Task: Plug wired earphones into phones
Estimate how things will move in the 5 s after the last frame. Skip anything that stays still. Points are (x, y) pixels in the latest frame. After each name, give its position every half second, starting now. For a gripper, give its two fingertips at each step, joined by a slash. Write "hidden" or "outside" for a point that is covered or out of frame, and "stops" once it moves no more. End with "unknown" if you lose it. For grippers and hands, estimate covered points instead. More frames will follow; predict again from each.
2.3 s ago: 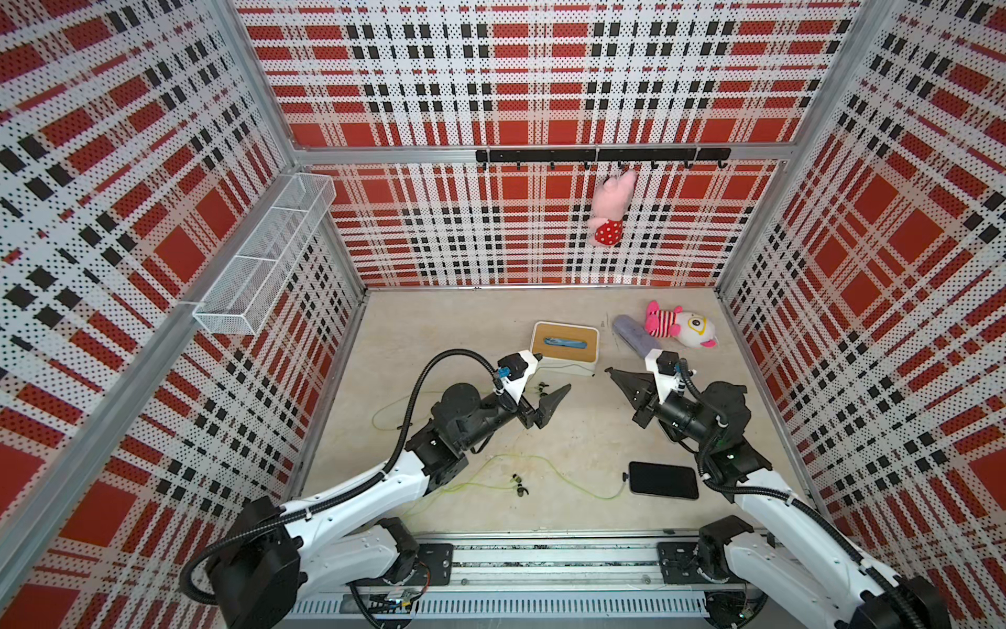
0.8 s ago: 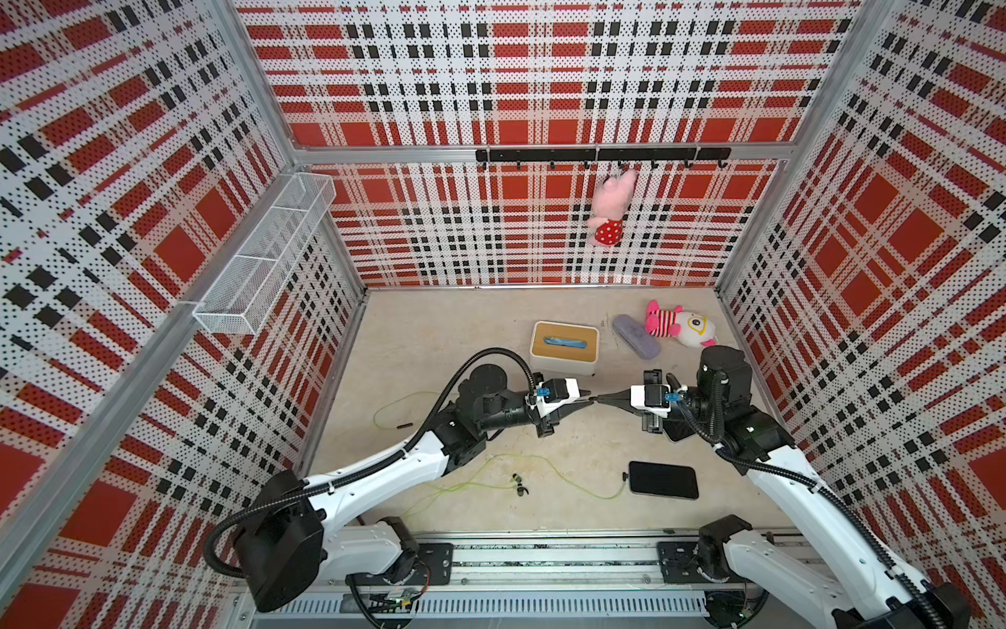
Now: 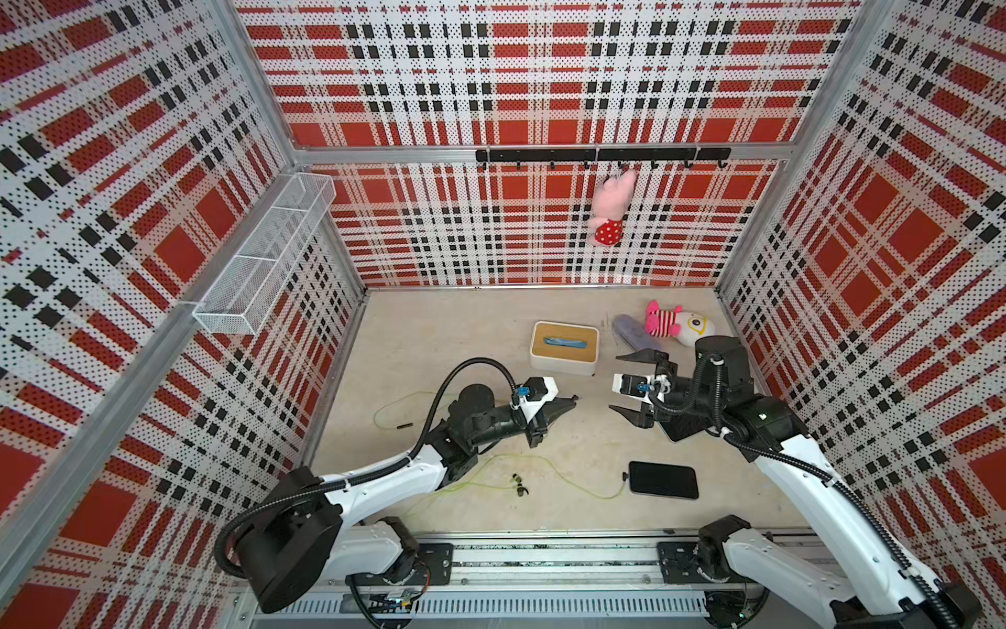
black smartphone: (690, 420) (690, 420) (690, 420) (693, 421) (693, 421) (690, 419) (655, 415) (618, 412) stops
robot's left gripper: (573, 402)/(574, 403) (566, 415)/(566, 416) (572, 422)/(572, 423) (569, 424)/(570, 425) (570, 426)/(570, 427) (569, 424)/(570, 425) (567, 420)/(568, 421) (586, 410)/(586, 411) stops
robot's right gripper: (611, 405)/(618, 359) (676, 428)/(666, 388) (698, 422)/(679, 388) (709, 429)/(688, 397) (708, 429)/(688, 401) (704, 426)/(689, 402) (663, 425)/(656, 396) (620, 425)/(626, 395) (622, 414)/(633, 386) stops

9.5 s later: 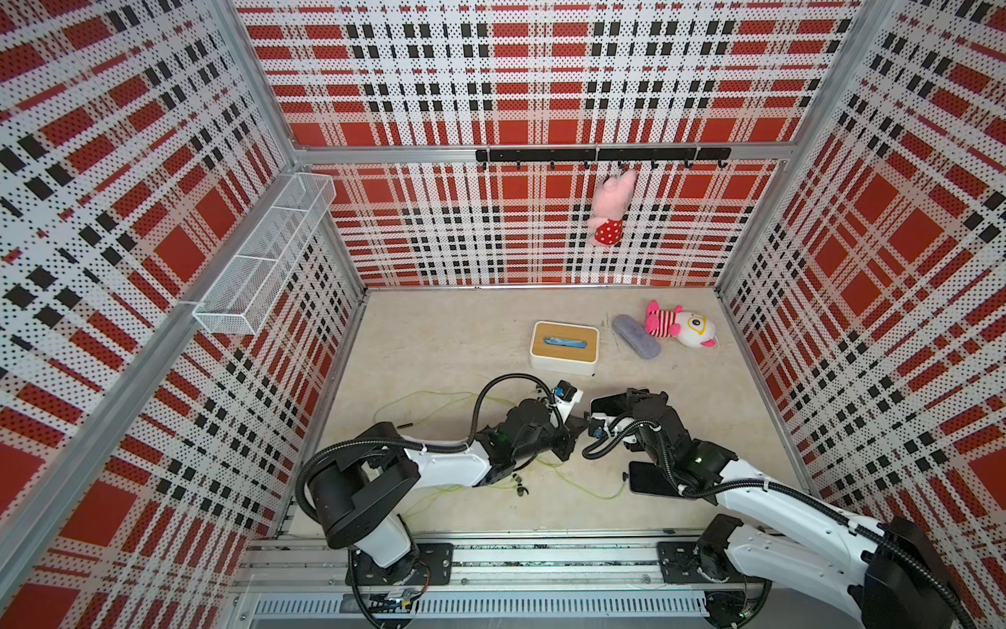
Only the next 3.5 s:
black smartphone: (619, 407) (616, 412) (641, 409) (650, 413) stops
robot's left gripper: (587, 423)/(588, 424) (575, 414)/(586, 423) (534, 389)/(555, 404) (526, 382)/(548, 398) (497, 377)/(532, 395) (381, 385)/(421, 370) (378, 382)/(418, 370) (383, 375)/(423, 367)
robot's right gripper: (627, 419)/(629, 391) (626, 426)/(626, 398) (649, 422)/(653, 394) (666, 429)/(668, 403) (653, 408)/(665, 370) (655, 384)/(696, 380) (662, 378)/(704, 379) (661, 360)/(703, 363)

